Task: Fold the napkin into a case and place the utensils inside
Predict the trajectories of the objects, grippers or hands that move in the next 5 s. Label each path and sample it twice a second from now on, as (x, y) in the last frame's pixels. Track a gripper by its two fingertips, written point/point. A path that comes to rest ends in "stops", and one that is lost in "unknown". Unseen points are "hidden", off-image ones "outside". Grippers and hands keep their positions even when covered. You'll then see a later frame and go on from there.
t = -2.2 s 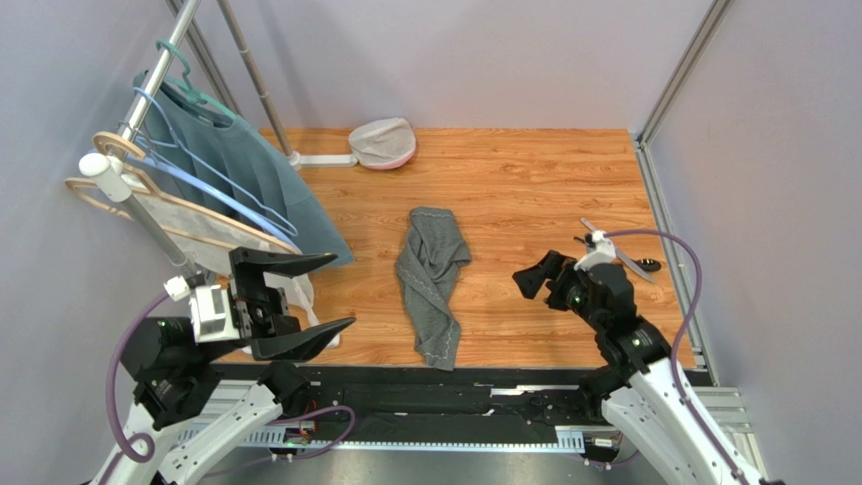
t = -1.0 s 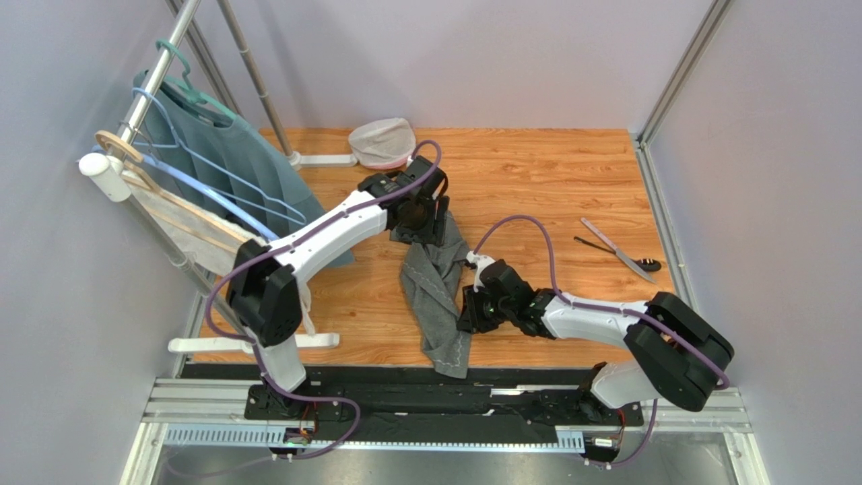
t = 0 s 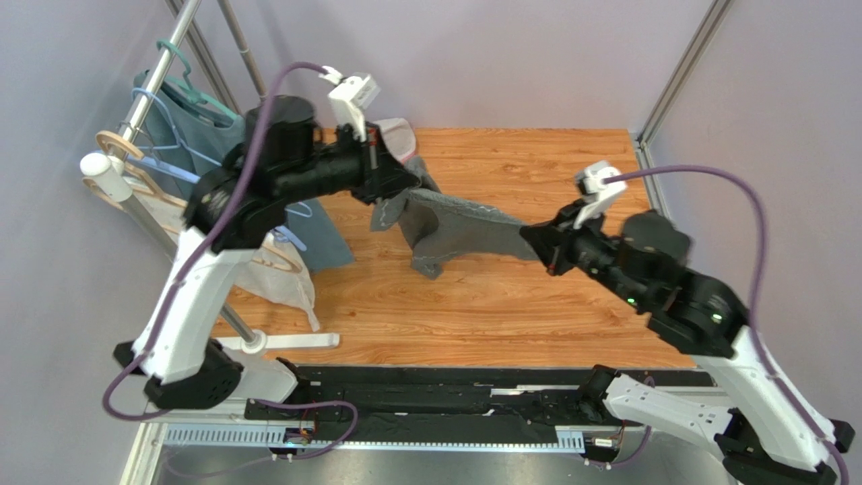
grey cloth napkin: (448, 225) (474, 250) (496, 243) (487, 240) (497, 244) (502, 243) (502, 243) (499, 248) (491, 255) stops
beige hanger: (178, 209) (178, 208) (178, 208) (178, 209) (180, 184) (196, 166) stops
white towel: (242, 259) (242, 259) (242, 259) (242, 259) (223, 238) (223, 224) (234, 226) stops
light blue hanger: (202, 189) (202, 189) (202, 189) (202, 189) (194, 163) (197, 146) (205, 148) stops
robot's left gripper: (418, 177)/(418, 177) (446, 160)/(446, 160) (458, 183)/(458, 183) (439, 176)/(439, 176) (416, 163)/(442, 154) (452, 201)/(466, 205) (451, 236)/(451, 236) (435, 251)/(435, 251) (400, 247)/(400, 247) (453, 226)/(462, 228) (457, 216)/(458, 217)
robot's right gripper: (524, 229)/(524, 229) (571, 174)/(571, 174) (586, 176)/(586, 176) (602, 174)/(602, 174) (554, 109)/(584, 106) (547, 179)/(577, 184) (538, 270)/(542, 272) (549, 285)/(552, 286) (563, 270)/(569, 274) (511, 263)/(527, 269) (507, 275)/(522, 280)

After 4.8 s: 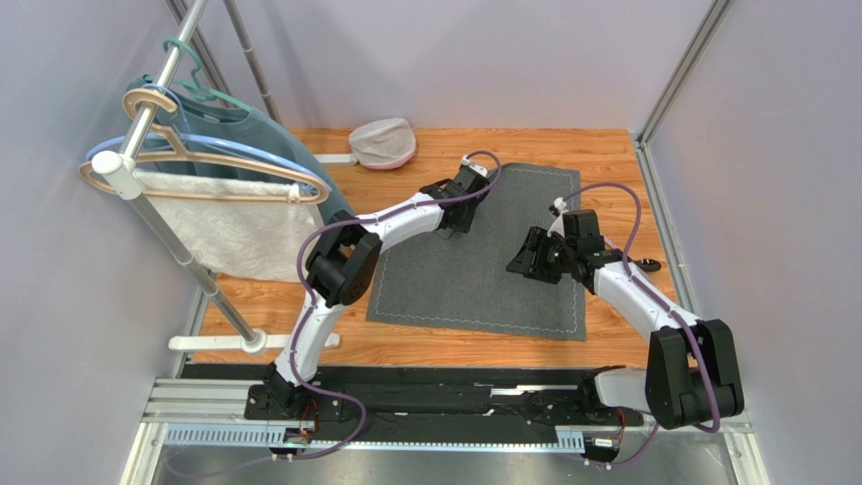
robot's left gripper: (452, 221)/(462, 224) (457, 212)/(457, 212) (442, 167)/(442, 167) (450, 161)/(461, 167) (450, 203)/(466, 211) (448, 216)/(461, 222) (453, 218)/(460, 222) (453, 210)/(454, 211) (457, 194)/(464, 198) (456, 216)/(464, 221) (455, 220)/(455, 220)

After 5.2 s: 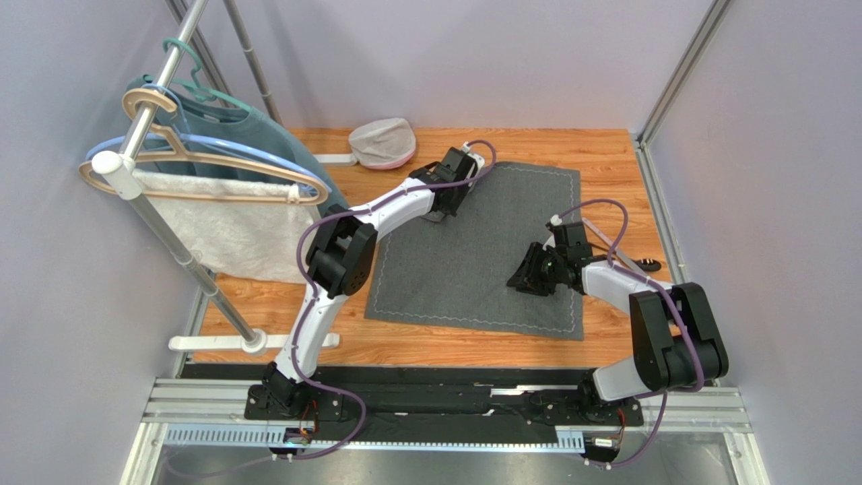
robot's left gripper: (447, 206)/(447, 206) (400, 112)/(416, 119) (438, 202)/(450, 207) (425, 288)/(436, 290) (420, 308)/(434, 312) (415, 303)/(429, 307) (410, 306)/(424, 311) (374, 336)/(393, 335) (360, 345)/(377, 342) (377, 343)/(377, 343) (369, 329)/(369, 329)
robot's right gripper: (508, 283)/(516, 287) (509, 280)/(517, 284) (532, 280)/(543, 285) (539, 289)/(552, 294) (540, 293)/(563, 303) (582, 323)/(595, 341) (585, 332)/(590, 340) (586, 325)/(586, 325) (579, 329)/(579, 329) (580, 327)/(580, 327) (599, 322)/(599, 322)

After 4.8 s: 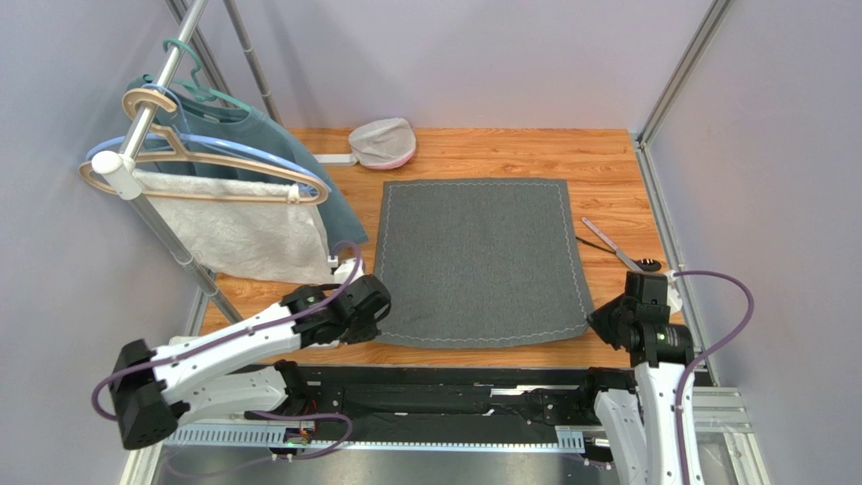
grey cloth napkin: (480, 264) (482, 263) (475, 249) (473, 264) (481, 273) (474, 254) (467, 206) (468, 201) (482, 255) (484, 254) (481, 243)
robot's left gripper: (372, 331)/(372, 331) (368, 320)/(368, 320) (342, 208)/(342, 208) (311, 153)/(311, 153) (387, 162)/(387, 162) (380, 158)/(380, 158) (363, 111)/(363, 111) (269, 122)/(269, 122) (355, 119)/(355, 119) (393, 161)/(393, 161) (389, 164)/(389, 164)
robot's right gripper: (591, 321)/(591, 321) (605, 323)/(606, 323) (649, 243)/(649, 243) (674, 216)/(674, 216) (595, 175)/(595, 175) (562, 170)/(562, 170) (606, 138)/(607, 138) (677, 169)/(677, 169) (631, 165)/(631, 165) (582, 166)/(582, 166) (568, 175)/(568, 175)

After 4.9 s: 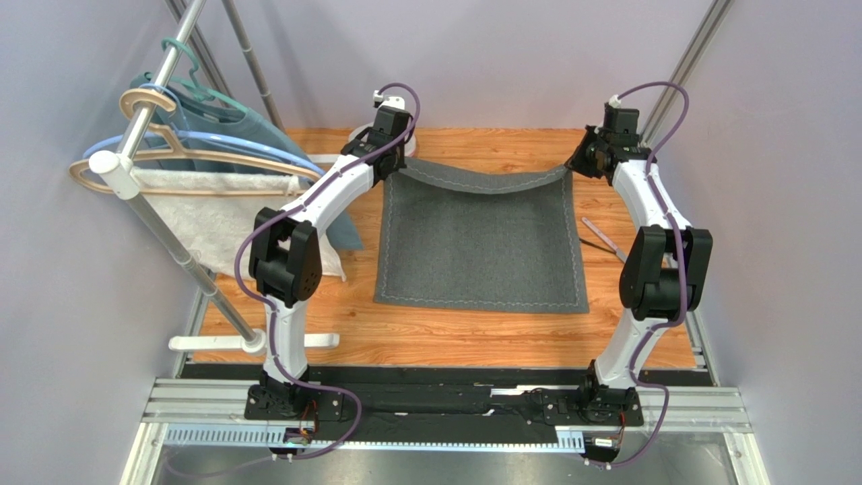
grey cloth napkin: (481, 240) (482, 255) (481, 263) stops
beige hanger: (194, 166) (186, 168) (177, 180) (181, 178) (184, 176) (191, 173) (201, 170) stops
white towel: (233, 222) (225, 226) (220, 240) (224, 235) (224, 235) (228, 232) (235, 229) stops
robot's left gripper: (388, 158)/(388, 158) (391, 198)/(391, 198) (392, 238)/(392, 238) (391, 259)/(391, 259) (385, 271)/(385, 271) (383, 280)/(383, 280) (381, 286)/(381, 286) (381, 288)/(381, 288) (383, 281)/(383, 281) (380, 294)/(380, 294) (379, 294)/(379, 294)
robot's right gripper: (569, 165)/(569, 165) (574, 213)/(574, 213) (580, 266)/(580, 266) (586, 281)/(586, 281) (582, 295)/(582, 295) (580, 303)/(580, 303) stops

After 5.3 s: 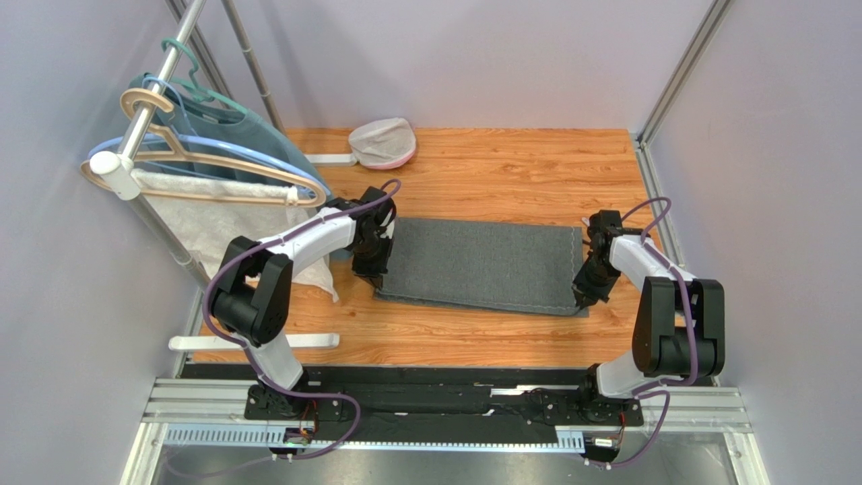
beige hanger: (201, 170) (193, 178) (278, 292) (291, 304) stops
white towel: (236, 229) (237, 228) (258, 224) (242, 223) stops
light blue hanger: (205, 148) (211, 146) (219, 135) (215, 138) stops
robot's left gripper: (379, 287)/(379, 287) (382, 249)/(382, 249) (391, 185)/(391, 185) (375, 260)/(375, 260) (376, 276)/(376, 276) (376, 290)/(376, 290) (377, 292)/(377, 292) (375, 289)/(375, 289) (369, 270)/(382, 270) (408, 242)/(415, 242) (423, 220)/(431, 219)
robot's right gripper: (581, 305)/(581, 305) (584, 285)/(584, 286) (592, 224)/(592, 224) (583, 278)/(583, 278) (581, 291)/(581, 291) (582, 298)/(582, 298) (581, 300)/(581, 300) (578, 300)/(582, 303) (573, 274)/(601, 289) (553, 240)/(571, 250) (547, 223)/(564, 232)

